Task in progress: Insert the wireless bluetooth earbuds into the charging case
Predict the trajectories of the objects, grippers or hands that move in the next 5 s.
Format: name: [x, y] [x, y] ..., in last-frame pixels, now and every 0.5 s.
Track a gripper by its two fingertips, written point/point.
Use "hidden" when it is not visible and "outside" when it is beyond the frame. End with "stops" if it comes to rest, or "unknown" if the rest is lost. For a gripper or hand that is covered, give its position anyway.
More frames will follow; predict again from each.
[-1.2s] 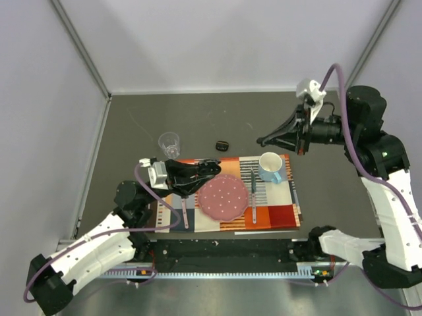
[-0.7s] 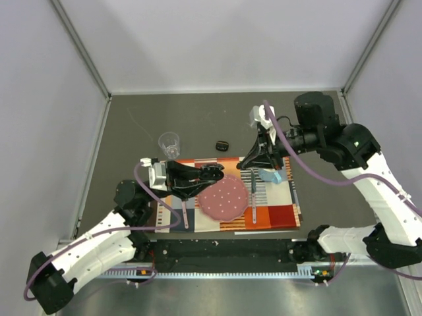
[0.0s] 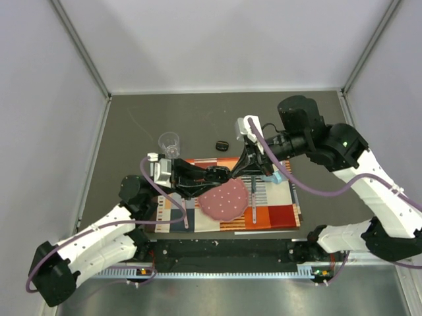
black earbud charging case: [217, 174] [216, 174] [215, 172] [215, 170] [215, 169] [216, 169] [215, 169] [218, 160] [221, 141] [226, 138] [235, 141]
black wireless earbud: [231, 175] [226, 176] [223, 175] [222, 173] [222, 172] [223, 172] [223, 172] hidden hidden hidden hidden
robot's left gripper: [220, 174]/[220, 182] [220, 175]/[220, 183] [220, 174]/[221, 181] [220, 171]/[220, 178] [218, 169]/[219, 177] [218, 169]/[219, 177] [218, 168]/[219, 175] [217, 162]/[220, 168] [222, 137]/[227, 139] [227, 137]/[231, 137] [239, 144]/[243, 143]
robot's right gripper: [232, 174]/[232, 174] [226, 175]/[226, 175] [223, 174]/[223, 174] [224, 175]/[223, 170] [236, 170]/[238, 145] [212, 143]/[225, 130] [214, 157]/[225, 144] [232, 154]/[248, 144] [257, 146]/[274, 145] [257, 157]/[273, 156] [256, 160]/[271, 158]

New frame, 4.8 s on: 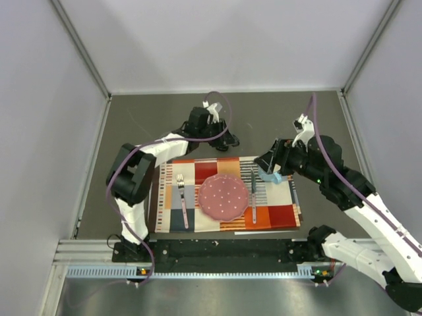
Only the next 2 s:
black earbud charging case: [231, 140] [241, 142] [240, 145] stops
robot's left gripper: [232, 142]/[236, 142] [242, 143]/[246, 142] [241, 147]/[246, 146] [230, 144]/[248, 143] [225, 123]/[245, 125]
robot's right gripper: [256, 159]/[272, 158] [256, 162]/[271, 161] [258, 163]/[274, 160] [259, 163]/[275, 160] [270, 153]/[288, 155]

